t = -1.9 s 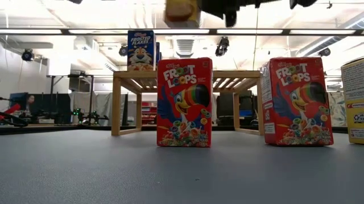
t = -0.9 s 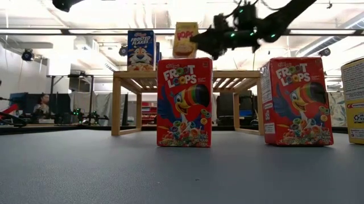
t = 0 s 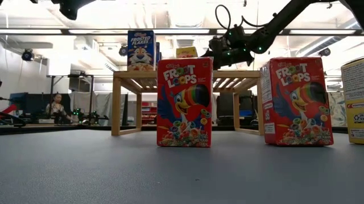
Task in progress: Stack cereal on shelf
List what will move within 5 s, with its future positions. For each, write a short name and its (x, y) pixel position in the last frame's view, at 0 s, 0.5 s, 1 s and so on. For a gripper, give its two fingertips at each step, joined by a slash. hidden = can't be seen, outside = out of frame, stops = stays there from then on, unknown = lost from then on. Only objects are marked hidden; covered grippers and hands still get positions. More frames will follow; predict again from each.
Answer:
robot's left gripper: outside outside outside outside outside outside outside outside stops
robot's right gripper: (194, 61)/(193, 65) (194, 60)/(193, 64) (194, 61)/(193, 64) (194, 62)/(193, 65) (190, 69)/(190, 72) (190, 68)/(190, 71) (190, 67)/(190, 72) (198, 62)/(197, 68) (202, 60)/(201, 66) (199, 67)/(200, 72) (195, 69)/(197, 73)

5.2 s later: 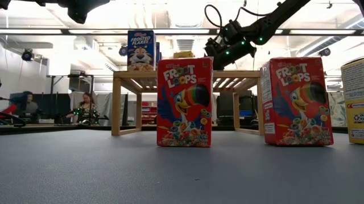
robot's left gripper: (109, 1)/outside (109, 2)/outside (108, 9)/outside (110, 12)/outside (107, 24)/(101, 13) (90, 38)/(83, 25) (80, 44)/(70, 28) (59, 41)/(44, 21) (42, 25)/(20, 1) (20, 18)/outside outside
robot's right gripper: (195, 70)/(198, 74) (199, 73)/(202, 77) (214, 62)/(215, 66) (228, 56)/(229, 60) (229, 54)/(230, 59) stops

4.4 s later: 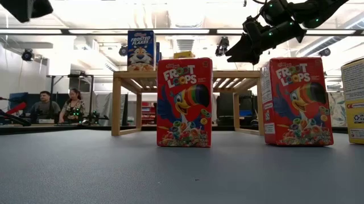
robot's left gripper: (26, 22)/outside outside outside outside outside outside outside outside outside outside outside
robot's right gripper: (228, 52)/(229, 58) (228, 52)/(229, 58) (227, 51)/(228, 58) (226, 50)/(227, 57) (226, 50)/(227, 57) (226, 50)/(227, 57) (225, 48)/(226, 55) (225, 48)/(226, 55) (223, 43)/(223, 50) (222, 40)/(222, 47) (222, 39)/(222, 47)

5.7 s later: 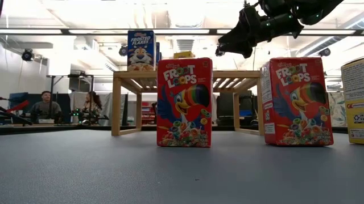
yellow Corn Pops box: hidden hidden (6, 30) (31, 17) (51, 13) (69, 11) (87, 11) (105, 11) (111, 10) (118, 9) (118, 9)
robot's right gripper: (222, 39)/(222, 47) (221, 35)/(221, 43) (220, 24)/(218, 34) (219, 17)/(216, 27) (218, 7)/(214, 17) outside/(214, 10) outside/(214, 2) outside outside outside/(161, 8) outside/(144, 7)

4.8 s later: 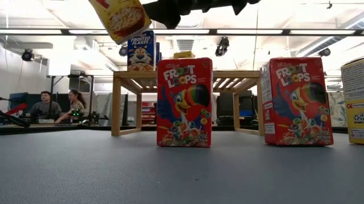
yellow Corn Pops box: (118, 9) (119, 8) (119, 8) (121, 11) (134, 19) (158, 33) (181, 46) (189, 53) (187, 57) stops
robot's right gripper: outside/(148, 3) outside/(143, 7) outside/(144, 3) outside/(144, 5) outside/(158, 7) outside/(199, 6) (202, 38)/(202, 42) (192, 61)/(193, 65) (194, 57)/(195, 61) (195, 58)/(196, 62) (196, 60)/(197, 63)

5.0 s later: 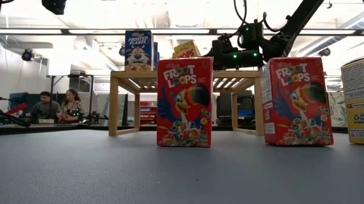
yellow Corn Pops box: (188, 58) (187, 53) (189, 46) (187, 47) (181, 53) (180, 56) stops
robot's right gripper: (196, 60)/(197, 63) (196, 55)/(196, 59) (199, 46)/(199, 50) (197, 49)/(196, 53) (189, 57)/(189, 61) (188, 60)/(187, 65) (190, 61)/(190, 67) (198, 54)/(198, 58) (214, 36)/(213, 42) (229, 39)/(226, 46) (233, 34)/(230, 42)

